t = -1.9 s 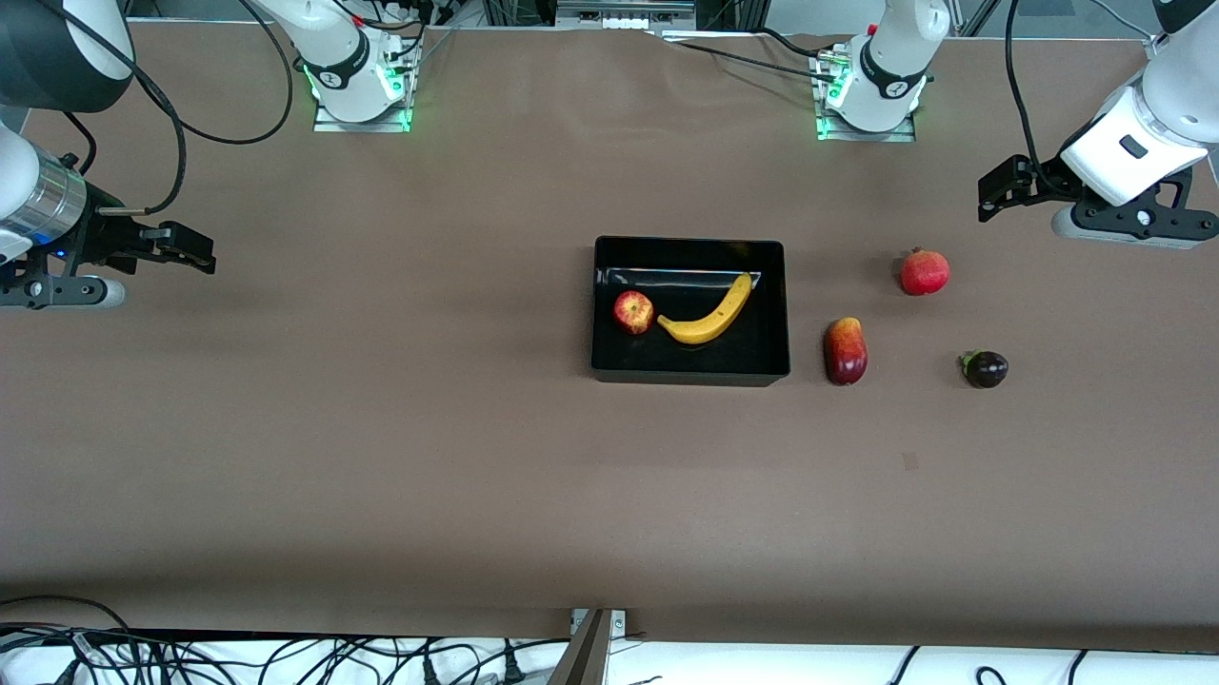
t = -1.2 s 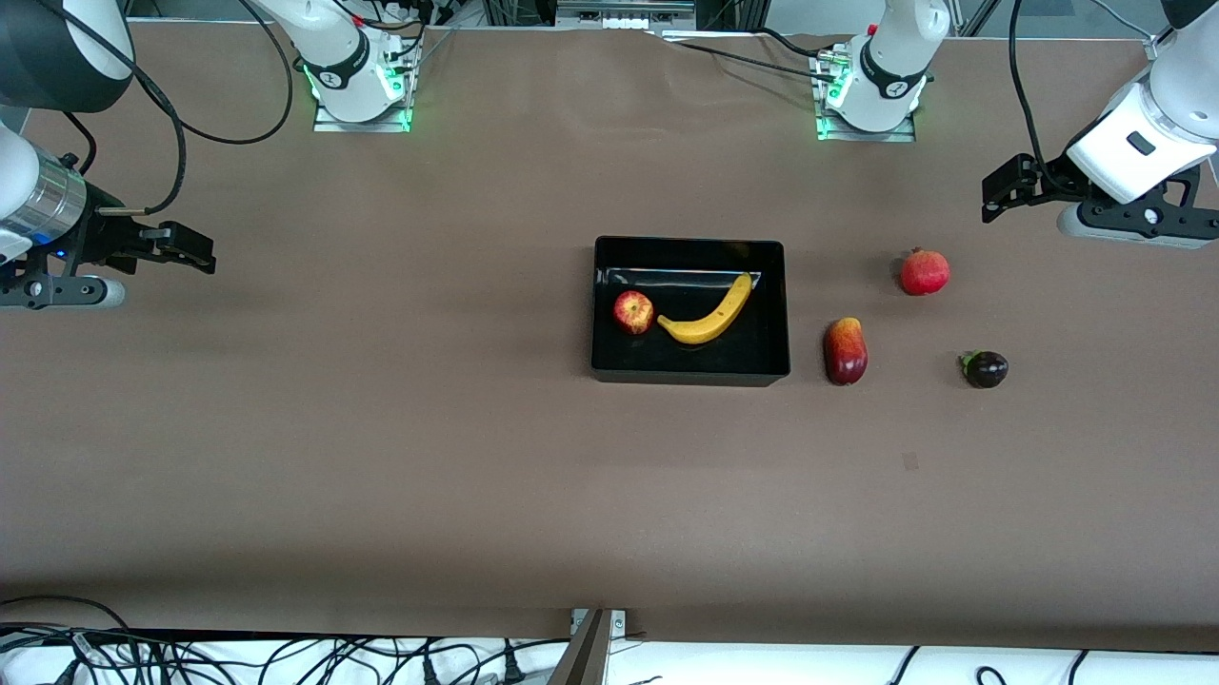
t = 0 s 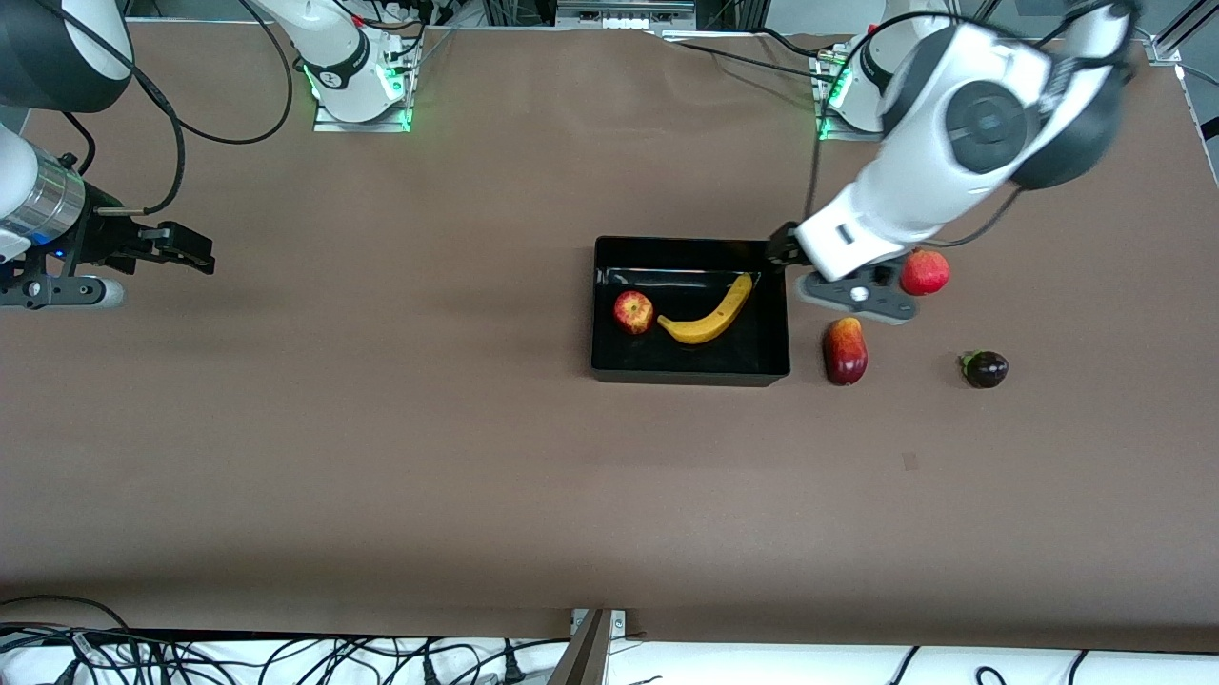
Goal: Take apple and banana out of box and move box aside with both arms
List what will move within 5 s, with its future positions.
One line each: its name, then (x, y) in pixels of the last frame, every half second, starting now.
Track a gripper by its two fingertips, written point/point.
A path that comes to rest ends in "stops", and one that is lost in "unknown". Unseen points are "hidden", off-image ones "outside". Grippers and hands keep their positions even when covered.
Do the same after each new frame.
red-yellow apple: (632, 312) (632, 312) (632, 312) (632, 312) (632, 312) (647, 320) (738, 335) (852, 328) (858, 302) (863, 282) (865, 282)
robot's left gripper: (781, 266)/(843, 282) (692, 271)/(750, 284) (636, 289)/(687, 304) (610, 289)/(656, 307) (621, 301)/(662, 317) (624, 310)/(655, 323) (732, 318)/(769, 331) (849, 296)/(883, 312) (855, 261)/(885, 277) (856, 271)/(885, 287) (854, 273)/(897, 296)

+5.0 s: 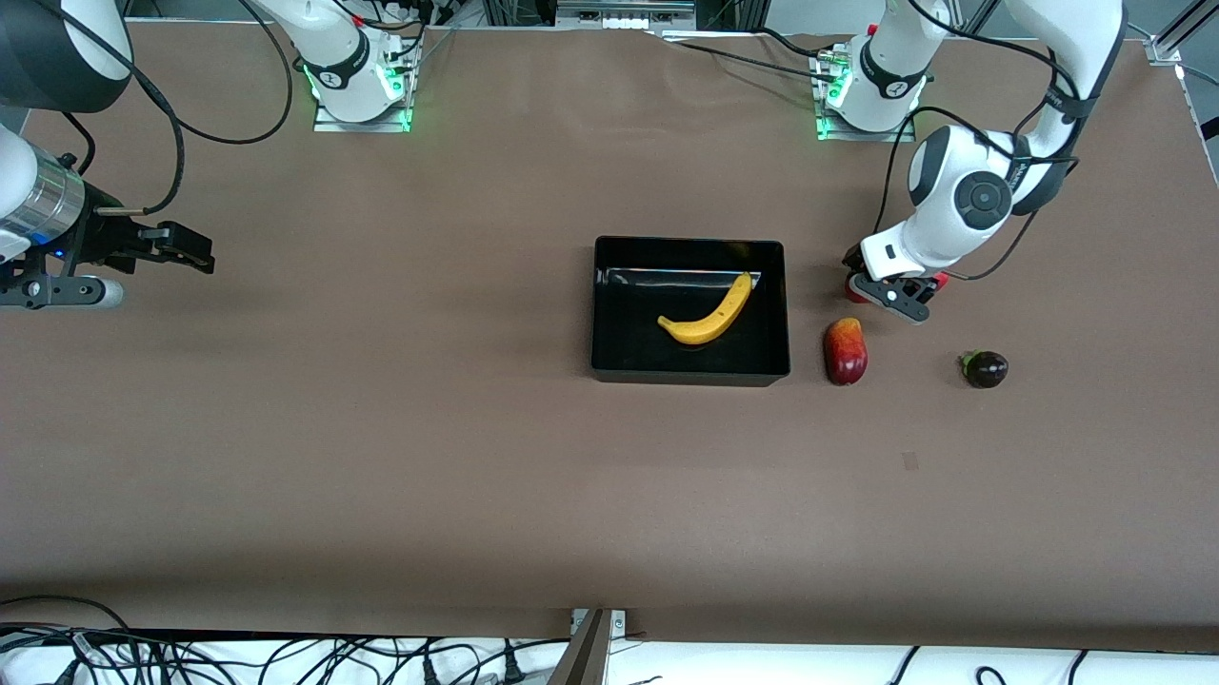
yellow banana: (710, 316) (710, 316) (710, 316) (710, 316) (710, 316) (709, 315) (708, 315) (723, 318) (772, 320) (879, 352) (911, 382)
robot's left gripper: (854, 273)/(897, 296) (831, 285)/(879, 315) (734, 277)/(777, 312) (703, 292)/(743, 323) (702, 295)/(739, 325) (707, 303)/(733, 326) (721, 318)/(722, 320) (733, 326)/(733, 326) (787, 314)/(787, 314) (913, 354)/(913, 354) (910, 380)/(911, 381)
robot's right gripper: (136, 267)/(208, 266) (136, 266)/(208, 266) (136, 266)/(208, 266) (136, 266)/(208, 266) (136, 266)/(208, 266) (136, 266)/(208, 266) (136, 266)/(208, 266) (136, 266)/(208, 266) (137, 266)/(208, 266) (229, 278)/(298, 269) (429, 302)/(487, 298)

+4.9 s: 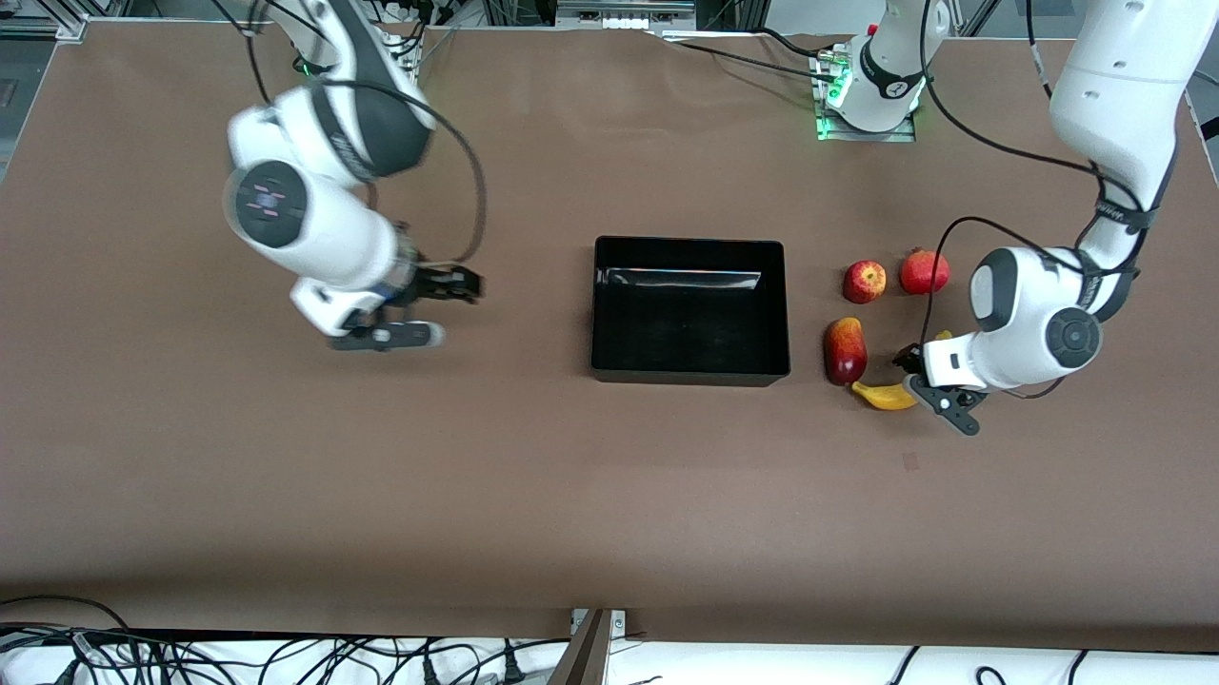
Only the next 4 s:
yellow banana: (907, 379) (936, 404) (965, 430) (987, 449) stops
black box: (689, 310) (685, 309) (680, 309) (633, 313) (472, 331) (354, 344) (323, 348) (333, 348) (333, 348)
robot's left gripper: (915, 380)/(915, 380) (925, 383)/(951, 403) (965, 346)/(1015, 382) (962, 283)/(1015, 321) (984, 245)/(1055, 265) (988, 226)/(1063, 233) (986, 208)/(1062, 212) stops
robot's right gripper: (405, 299)/(464, 295) (548, 304)/(599, 297) (594, 305)/(604, 304) (556, 309)/(558, 309) (380, 324)/(382, 324) (234, 336)/(236, 336) (240, 339)/(245, 339) (170, 334)/(218, 331) (102, 304)/(169, 298)

